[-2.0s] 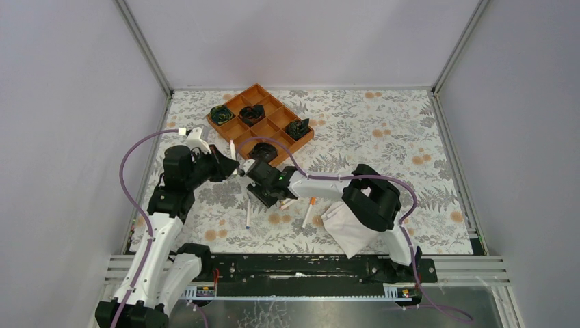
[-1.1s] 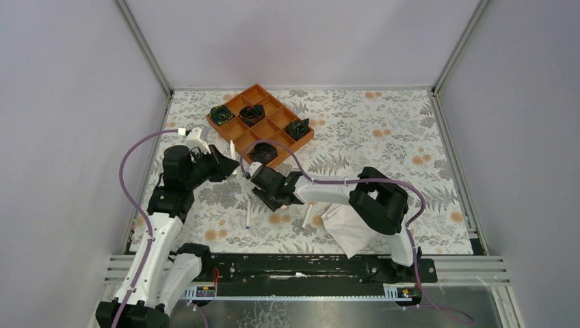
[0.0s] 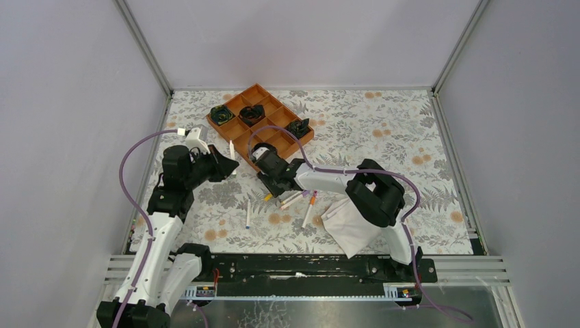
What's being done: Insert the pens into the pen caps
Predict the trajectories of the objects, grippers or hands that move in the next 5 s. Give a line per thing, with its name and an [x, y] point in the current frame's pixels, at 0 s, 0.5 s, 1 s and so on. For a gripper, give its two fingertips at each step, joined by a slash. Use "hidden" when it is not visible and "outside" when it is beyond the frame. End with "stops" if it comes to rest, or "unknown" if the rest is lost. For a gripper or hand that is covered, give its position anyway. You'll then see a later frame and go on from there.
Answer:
white pen: [232, 154] [232, 154] [232, 154] [232, 154] [231, 154] [231, 154] [231, 154] [231, 154] [231, 155] [234, 160] [249, 185]
robot's left gripper: [236, 162]/[237, 161] [236, 162]/[237, 162] [236, 162]/[237, 162] [236, 161]/[236, 161] [235, 162]/[236, 161] [235, 162]/[236, 162] [235, 162]/[236, 162] [235, 162]/[236, 162] [235, 162]/[236, 162] [235, 162]/[236, 162] [242, 173]/[243, 173]
robot's right gripper: [274, 191]/[280, 186] [275, 196]/[282, 191] [270, 194]/[276, 190] [266, 193]/[272, 189] [264, 197]/[271, 193] [260, 197]/[268, 193] [256, 197]/[265, 192] [254, 200]/[262, 196] [258, 199]/[267, 195] [262, 199]/[267, 197] [267, 198]/[267, 198]

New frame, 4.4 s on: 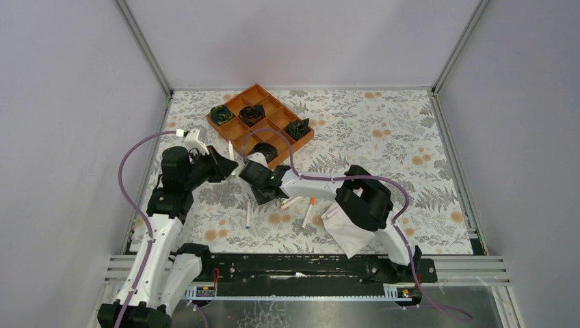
white pen: [231, 155] [246, 180] [261, 202] [273, 217] [276, 217] [276, 216] stops
robot's left gripper: [235, 162]/[236, 162] [238, 166]/[239, 166] [269, 211]/[269, 211] [278, 224]/[278, 224] [279, 223]/[280, 223] [279, 222]/[280, 222] [280, 220]/[280, 220] stops
robot's right gripper: [261, 199]/[267, 196] [266, 198]/[266, 198] [282, 195]/[282, 195] [284, 189]/[284, 189] [279, 191]/[279, 191] [277, 191]/[277, 191] [276, 192]/[276, 192] [275, 192]/[275, 192] [275, 193]/[275, 193] [275, 193]/[275, 193] [279, 195]/[280, 195]

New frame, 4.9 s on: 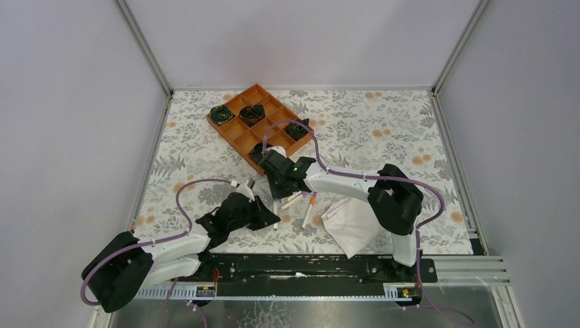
white pen: [275, 214] [275, 208] [274, 207] [273, 207] [271, 204] [269, 197] stops
robot's left gripper: [278, 218]/[279, 218] [278, 212]/[279, 212] [277, 211]/[278, 211] [276, 211]/[277, 211] [276, 210]/[276, 210] [273, 202]/[274, 202] stops
robot's right gripper: [276, 195]/[276, 195] [288, 187]/[299, 183] [311, 191]/[324, 186] [313, 195]/[320, 192] [314, 193]/[316, 192] [306, 193]/[306, 193] [294, 213]/[295, 212] [297, 211]/[306, 208] [292, 209]/[300, 203] [287, 211]/[295, 204] [292, 221]/[299, 214]

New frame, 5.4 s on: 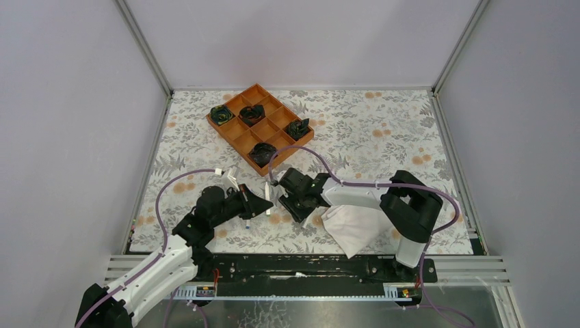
white pen: [267, 199] [266, 199] [265, 206] [269, 216] [274, 226] stops
robot's left gripper: [272, 203]/[272, 203] [271, 203]/[272, 203] [269, 212]/[269, 212] [273, 234]/[274, 234] stops
robot's right gripper: [296, 219]/[302, 213] [298, 216]/[299, 215] [297, 213]/[297, 213] [290, 203]/[290, 203] [287, 204]/[287, 204] [284, 207]/[284, 207] [282, 210]/[282, 210] [281, 209]/[281, 209] [278, 207]/[278, 207] stops

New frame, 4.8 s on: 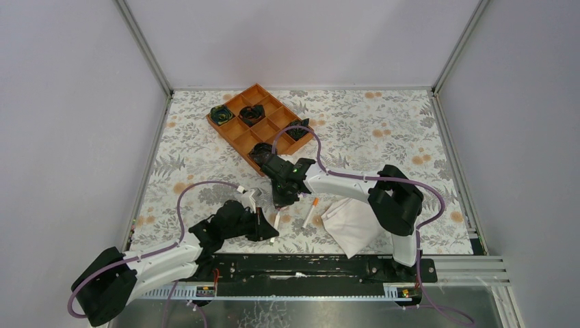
white pen: [275, 227] [275, 227] [274, 226] [273, 226] [272, 226] [272, 225] [271, 224] [271, 223] [271, 223] [273, 218] [273, 211]
robot's left gripper: [278, 233]/[278, 233] [278, 233]/[278, 233] [276, 232]/[277, 232] [276, 231]/[277, 231] [275, 231]/[275, 231] [274, 230]/[275, 230] [274, 229]/[274, 229] [274, 228]/[275, 228] [274, 227]/[275, 227] [277, 221]/[277, 221] [277, 220]/[278, 220]

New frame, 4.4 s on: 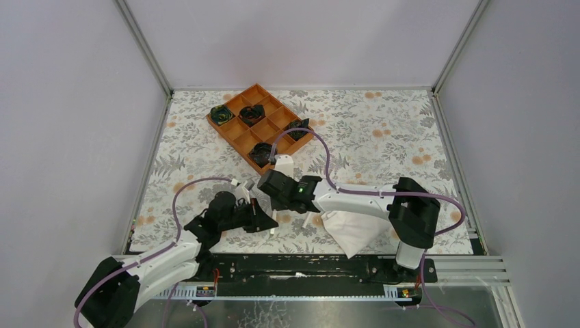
white pen: [273, 218] [273, 212] [274, 206] [274, 201] [275, 203] [276, 206] stops
pink pen cap: hidden hidden hidden [275, 183] [275, 186] [277, 189] [278, 191] stops
robot's left gripper: [277, 222]/[277, 222] [277, 221]/[278, 221] [278, 210]/[279, 210] [278, 207]/[279, 207] [280, 207]/[280, 208] [282, 212]/[282, 212] stops
robot's right gripper: [276, 202]/[276, 202] [276, 201]/[276, 201] [274, 207]/[279, 206] [281, 190]/[296, 185] [277, 183]/[295, 172] [273, 184]/[282, 177] [273, 183]/[279, 179] [273, 187]/[276, 185] stops

